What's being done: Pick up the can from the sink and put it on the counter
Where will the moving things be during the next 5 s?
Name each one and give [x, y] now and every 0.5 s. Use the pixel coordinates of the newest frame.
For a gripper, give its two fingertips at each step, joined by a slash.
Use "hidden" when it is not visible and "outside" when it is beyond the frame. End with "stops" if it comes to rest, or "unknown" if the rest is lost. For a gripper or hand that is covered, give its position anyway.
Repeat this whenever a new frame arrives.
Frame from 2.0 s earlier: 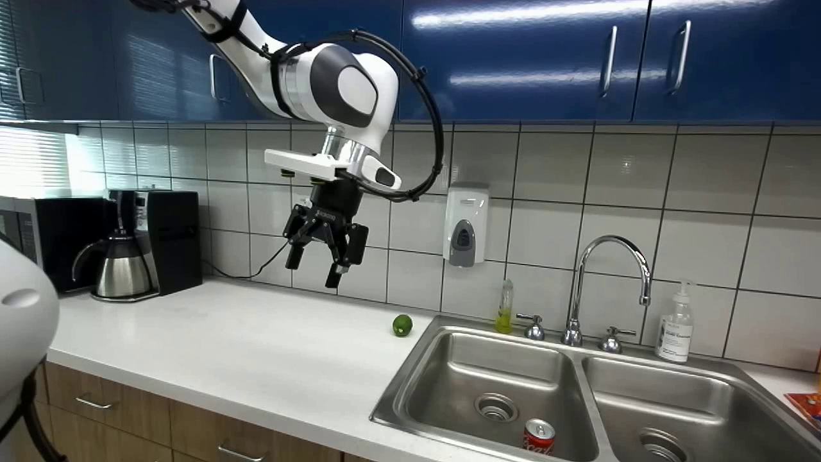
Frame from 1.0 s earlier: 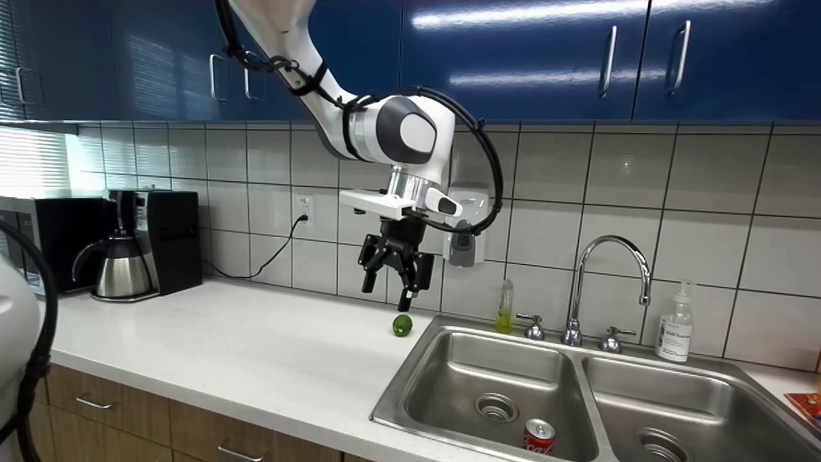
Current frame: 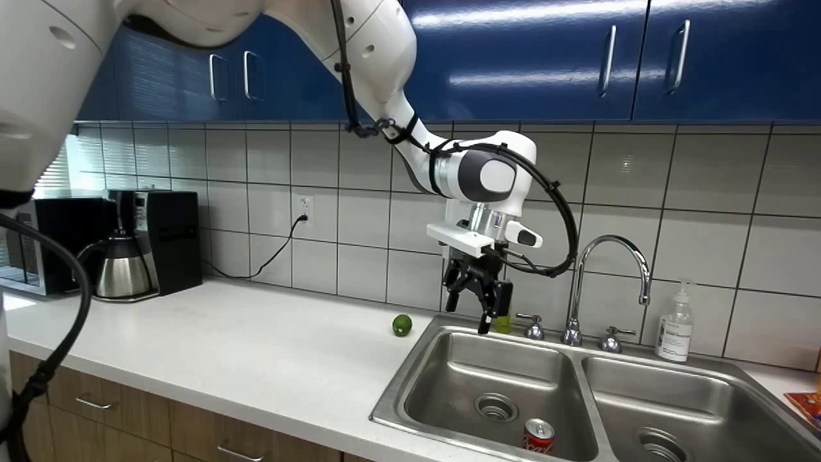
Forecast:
gripper: [482, 333]/[450, 313] [515, 354]/[481, 333] [533, 375]/[498, 353] [543, 397]/[507, 373] [549, 412]/[512, 388] [554, 427]/[517, 402] [556, 439]/[519, 413] [557, 447]/[519, 421] [557, 455]/[519, 428] stops

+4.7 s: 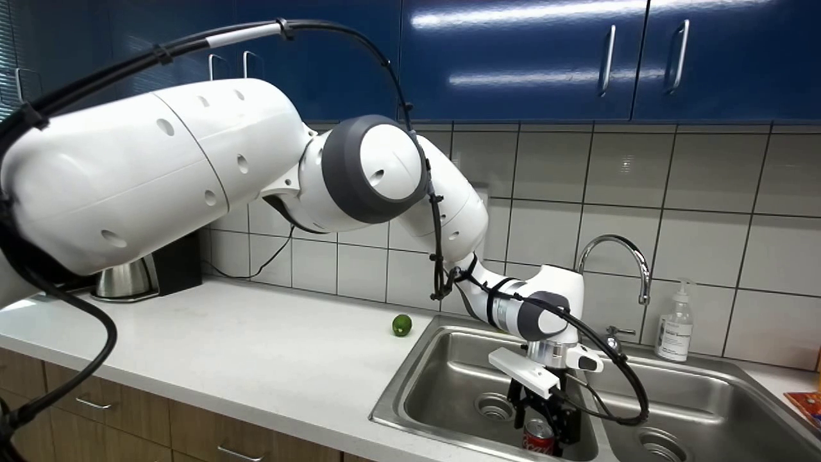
red soda can: [538, 445] [537, 445] [536, 445] [539, 432] [542, 417] [541, 389] [523, 368] [492, 356] [459, 351] [429, 347] [399, 343]
gripper: [557, 458]/[520, 431] [558, 457]/[522, 432] [552, 455]/[527, 437] [552, 450]/[527, 433] [557, 421]/[532, 406] [558, 390]/[533, 377] [544, 367]/[521, 355] [507, 358]/[485, 347] [473, 351]/[451, 341] [443, 346]/[421, 337] [413, 342]/[391, 334]

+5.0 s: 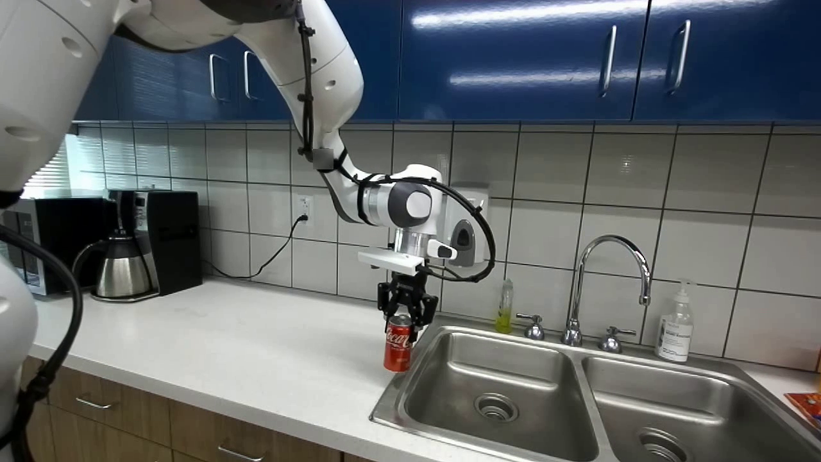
red soda can: [399, 343] [377, 344] [371, 350] [366, 357] [363, 362] [363, 365] [363, 368] stops
gripper: [413, 342]/[391, 334] [392, 341]/[369, 334] [386, 347]/[363, 339] [380, 354]/[357, 347] [376, 360]/[353, 353] [378, 362]/[354, 355] [378, 364]/[354, 357] [378, 367]/[354, 360] [382, 367]/[354, 359] [389, 365]/[353, 355] [392, 351]/[356, 342]

